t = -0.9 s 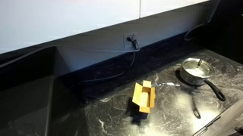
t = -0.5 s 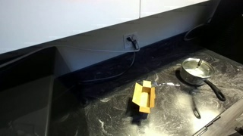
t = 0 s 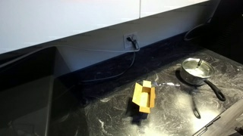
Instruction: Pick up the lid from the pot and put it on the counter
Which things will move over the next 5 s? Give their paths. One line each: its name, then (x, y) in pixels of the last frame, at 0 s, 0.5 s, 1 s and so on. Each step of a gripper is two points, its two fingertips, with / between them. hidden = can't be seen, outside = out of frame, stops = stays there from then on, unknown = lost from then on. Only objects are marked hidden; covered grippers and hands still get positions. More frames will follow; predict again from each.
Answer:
glass pot lid: (198, 68) (198, 68) (198, 68) (198, 68) (198, 68) (198, 68) (198, 67) (199, 65) (201, 63) (199, 67) (195, 77)
gripper: outside outside (239, 43)/(216, 44) (230, 52)/(208, 48) (224, 58)/(204, 53) (217, 62)/(199, 58) (209, 64)/(199, 62) (204, 63)/(201, 62) (203, 59)/(200, 59) (209, 54)/(206, 54) (204, 57)/(201, 58)

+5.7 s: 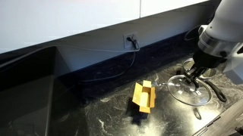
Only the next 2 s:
glass pot lid: (189, 90) (183, 100) (181, 111) (178, 110) (178, 110)
gripper: (190, 80)/(188, 81) (184, 92)/(182, 93) (181, 102)/(180, 104) (181, 101)/(177, 105) (184, 90)/(173, 98)

